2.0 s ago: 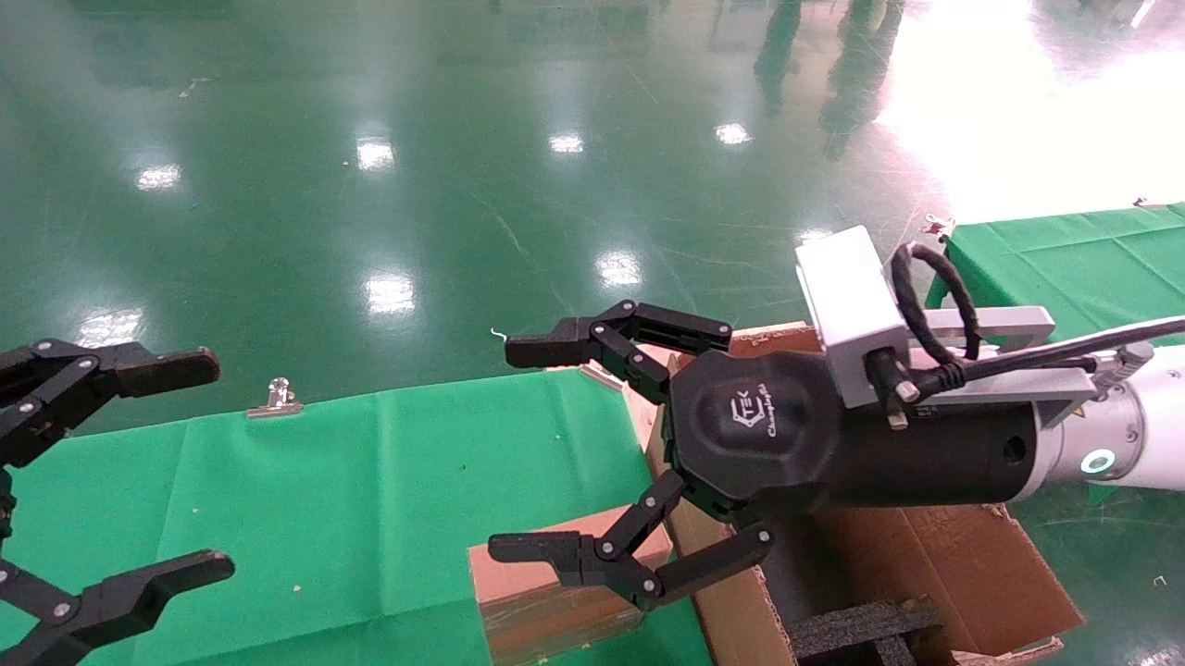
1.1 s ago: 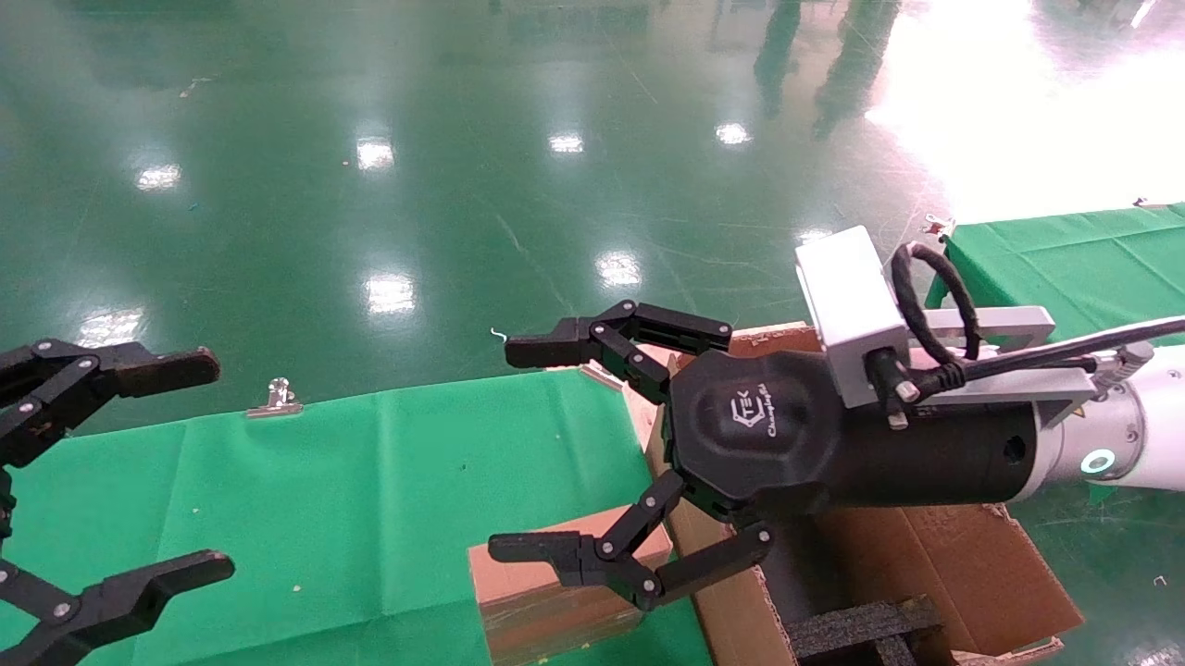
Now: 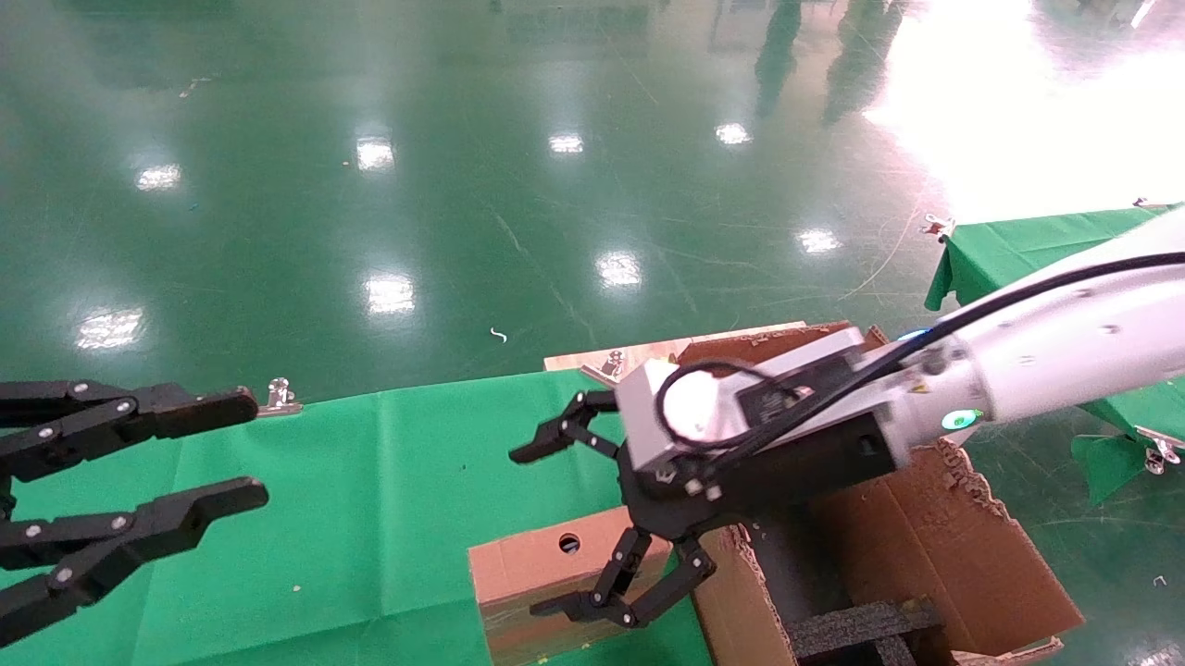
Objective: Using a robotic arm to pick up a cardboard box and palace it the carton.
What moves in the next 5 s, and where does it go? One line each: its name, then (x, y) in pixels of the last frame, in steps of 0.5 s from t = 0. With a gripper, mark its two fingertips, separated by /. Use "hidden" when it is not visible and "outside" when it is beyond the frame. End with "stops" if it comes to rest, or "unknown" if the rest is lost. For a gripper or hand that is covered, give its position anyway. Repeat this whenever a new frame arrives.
small cardboard box: (567, 585) (567, 585) (567, 585) (567, 585) (567, 585) (568, 594) (567, 532) (567, 390) (667, 311) (783, 326) (867, 367)
robot's left gripper: (74, 586)/(65, 481) (85, 543)/(81, 512) (85, 532)/(84, 522) (84, 531)/(84, 522) (84, 545)/(80, 509) (71, 591)/(61, 476) (43, 637)/(31, 454) (32, 652)/(20, 449) stops
robot's right gripper: (524, 608)/(506, 490) (550, 638)/(519, 539) (577, 613)/(536, 532) (581, 616)/(535, 540) (576, 616)/(534, 546) (566, 608)/(538, 561) (554, 532)/(540, 507) (553, 371)/(541, 345) (646, 308)/(635, 281) (824, 329)/(818, 303) (883, 378)/(879, 351)

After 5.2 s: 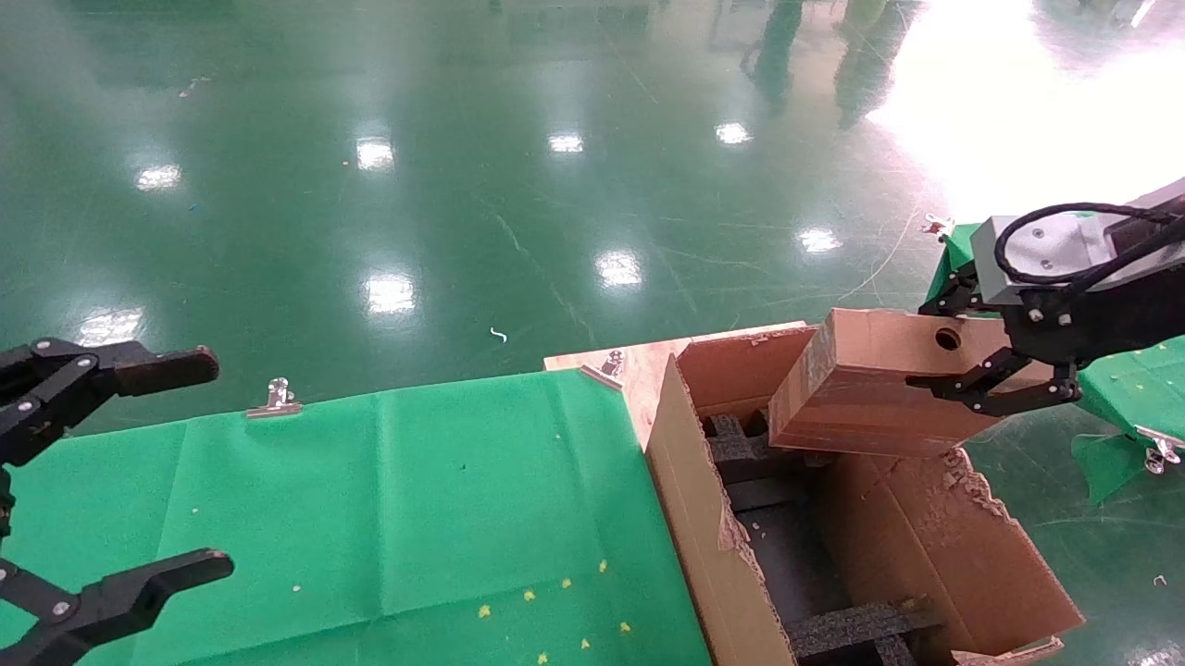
small cardboard box: (900, 383) (926, 405) (951, 428) (967, 445) (951, 437) (947, 435) (939, 453) (924, 472) (917, 490) (909, 505) (901, 513)
robot's right gripper: (882, 380)/(877, 354) (887, 387)/(886, 363) (923, 408)/(935, 393) (926, 403)/(942, 392) (918, 385)/(937, 378) (912, 394)/(932, 389) (900, 419)/(919, 413) (888, 435)/(906, 429) (881, 457)/(899, 451) (878, 484)/(895, 479) (872, 499)/(886, 495)

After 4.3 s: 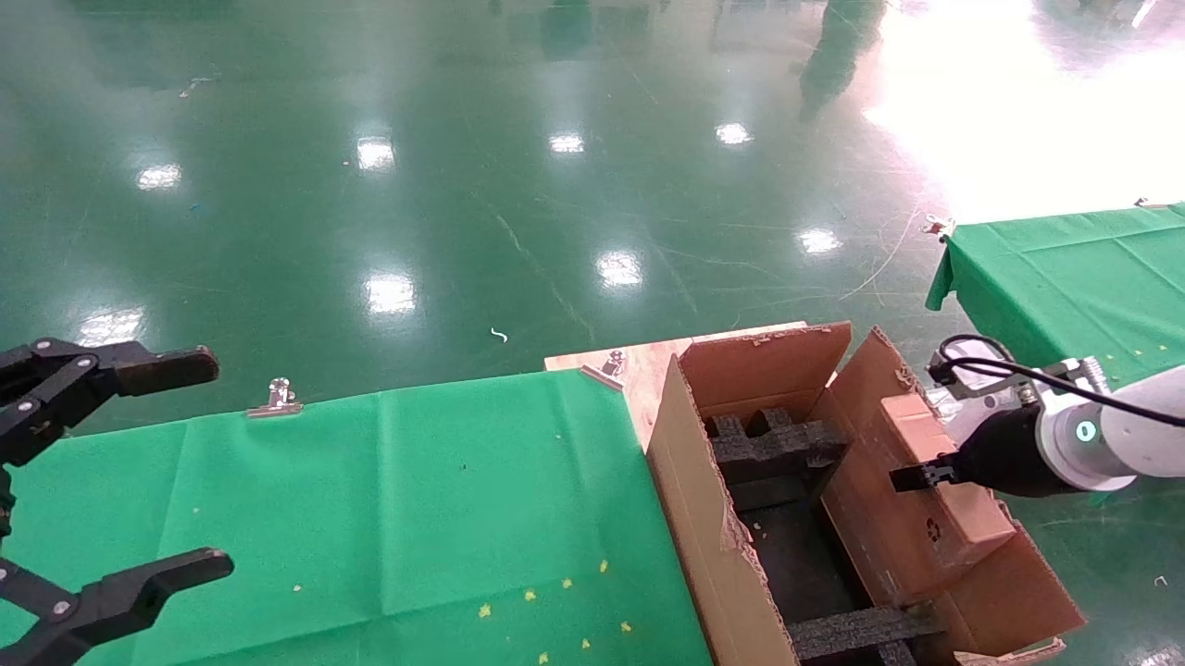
small cardboard box: (913, 501) (904, 510) (896, 519) (887, 527) (870, 531) (853, 535) stops
robot's right gripper: (880, 474)/(898, 468) (875, 496)/(891, 491) (864, 503)/(877, 499) (853, 516)/(866, 512) (850, 518)/(864, 513) (848, 512)/(876, 502) (820, 436)/(868, 421) (715, 292)/(774, 275) (654, 268)/(715, 247) (599, 323)/(653, 291) (522, 399)/(567, 344)

